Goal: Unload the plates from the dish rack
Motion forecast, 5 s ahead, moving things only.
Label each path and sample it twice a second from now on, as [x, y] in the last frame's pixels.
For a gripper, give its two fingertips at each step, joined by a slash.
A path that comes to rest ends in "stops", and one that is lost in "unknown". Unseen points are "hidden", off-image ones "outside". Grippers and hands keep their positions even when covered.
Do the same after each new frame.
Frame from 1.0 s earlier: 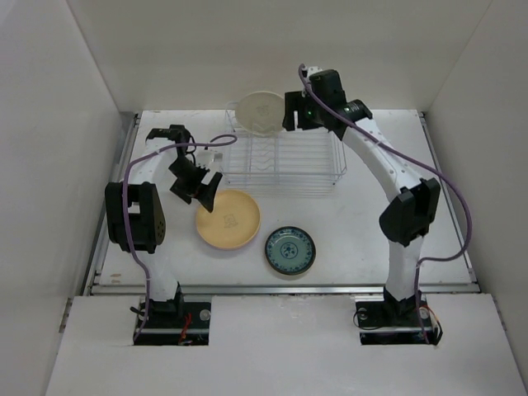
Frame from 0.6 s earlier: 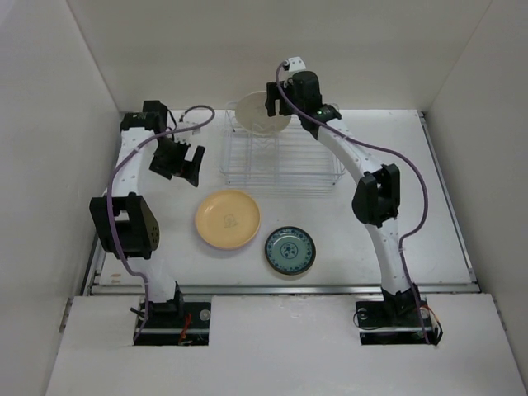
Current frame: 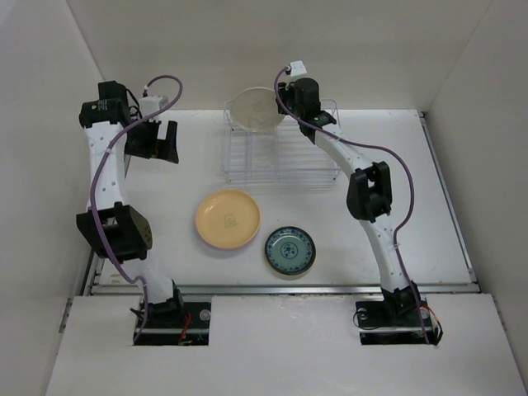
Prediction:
cream plate: [258, 110] [261, 111] [261, 111] [258, 106] [261, 77] [239, 116] [224, 194] [225, 210] [228, 219] stops
robot's left gripper: [151, 156]/[179, 161] [120, 139]/[157, 145] [117, 137]/[153, 143] [116, 144]/[152, 150] [122, 148]/[158, 152] [127, 160]/[162, 161] [127, 168]/[163, 168] [129, 171]/[165, 172] [131, 171]/[166, 171] [121, 170]/[157, 167] [108, 167]/[145, 161]
robot's right gripper: [276, 99]/[282, 98] [277, 99]/[284, 97] [271, 94]/[291, 87] [282, 102]/[283, 101] [290, 76]/[291, 76] [267, 126]/[267, 126] [252, 188]/[253, 188] [251, 206]/[253, 205] [250, 211]/[261, 205] [279, 153]/[309, 147] [424, 134]/[458, 155]

